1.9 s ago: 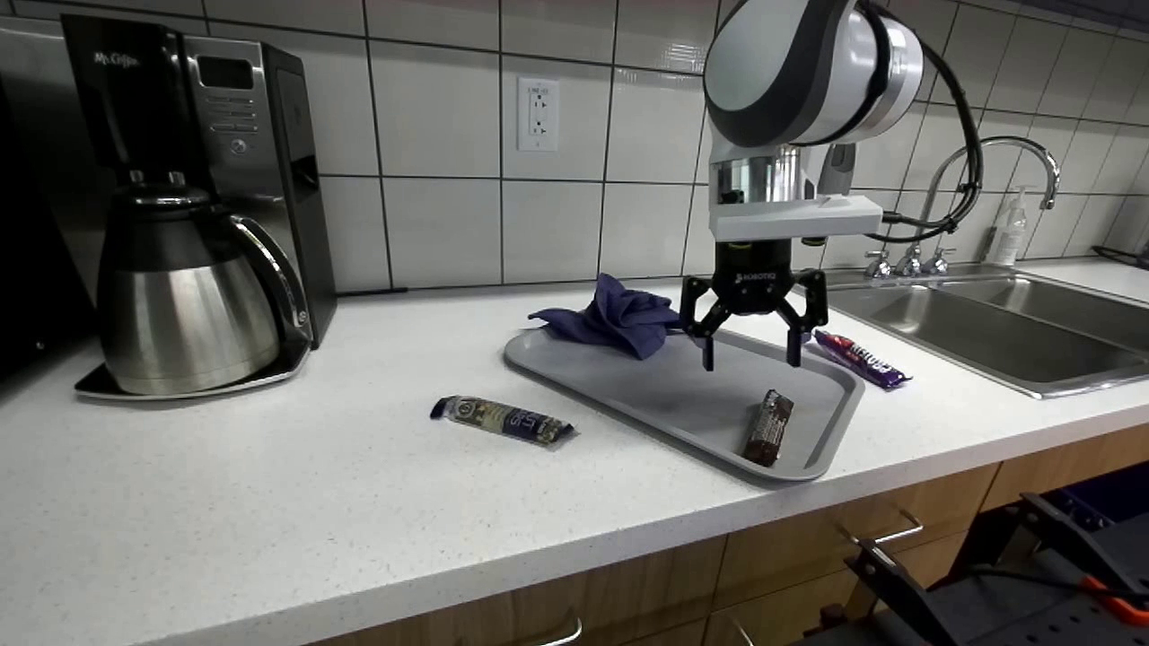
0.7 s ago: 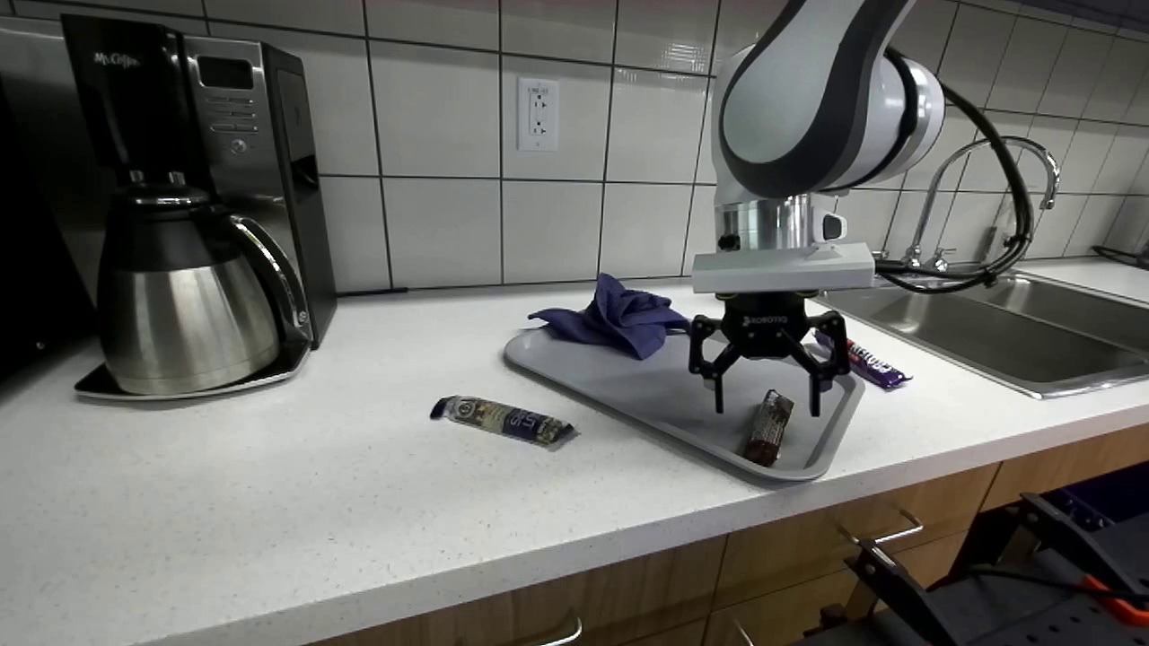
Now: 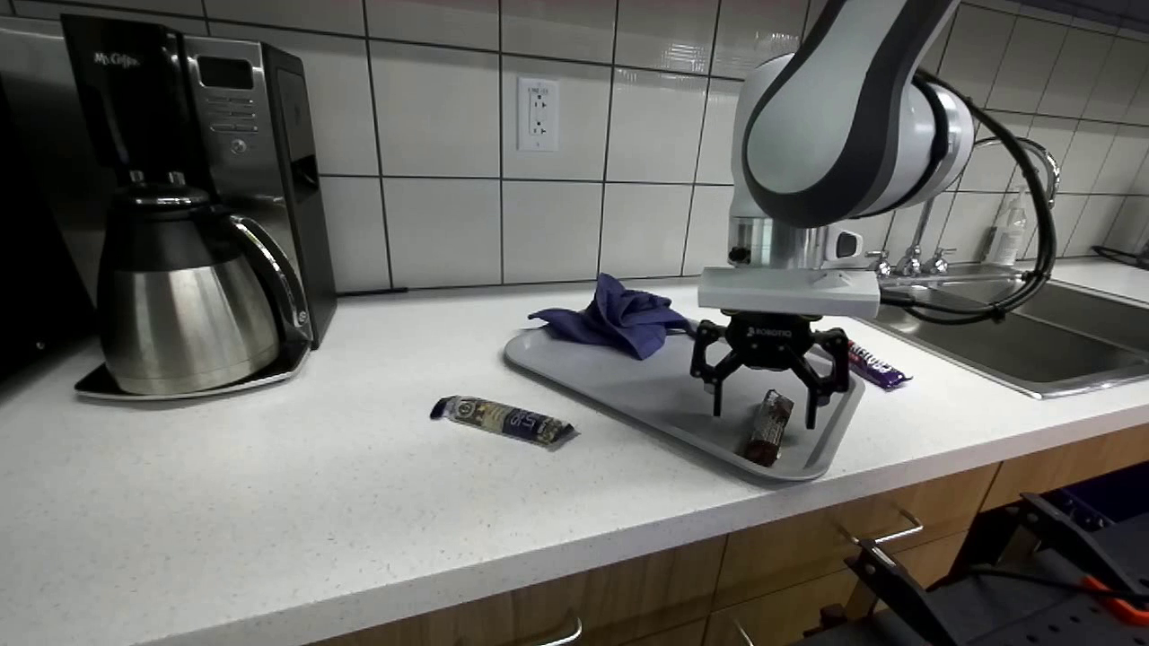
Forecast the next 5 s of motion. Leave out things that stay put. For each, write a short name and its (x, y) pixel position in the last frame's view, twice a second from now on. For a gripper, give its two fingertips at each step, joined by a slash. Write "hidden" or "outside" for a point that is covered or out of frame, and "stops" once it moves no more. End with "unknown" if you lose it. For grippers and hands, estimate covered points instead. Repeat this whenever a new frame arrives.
brown snack bar: (768, 427) (763, 427) (759, 427) (755, 417) (753, 392) (755, 361) (762, 341) (774, 330) (777, 323) (772, 318) (759, 313)
gripper: (805, 423)/(721, 414) (786, 429)/(725, 421) (766, 427)/(742, 423) (761, 421)/(741, 418) (749, 391)/(731, 387) (751, 358)/(734, 355) (759, 335)/(743, 332) (770, 328)/(754, 326) (776, 325)/(762, 323) (767, 319)/(754, 318) (754, 313)/(741, 312)

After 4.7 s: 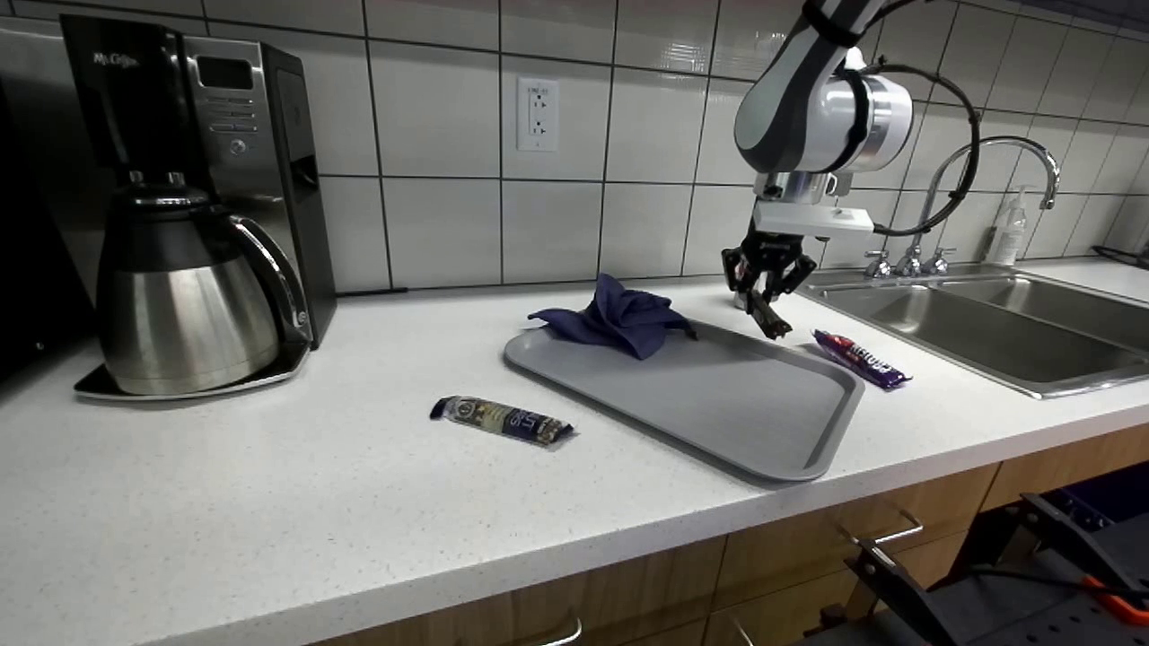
gripper: (760, 315)/(747, 314) (750, 313)/(738, 313) (747, 309)/(736, 309) (752, 313)/(740, 314) (753, 319)/(738, 319) (767, 312)/(725, 314) (767, 300)/(719, 302) (767, 292)/(718, 294) (768, 281)/(716, 283) (769, 272)/(715, 273) (767, 259)/(710, 262)

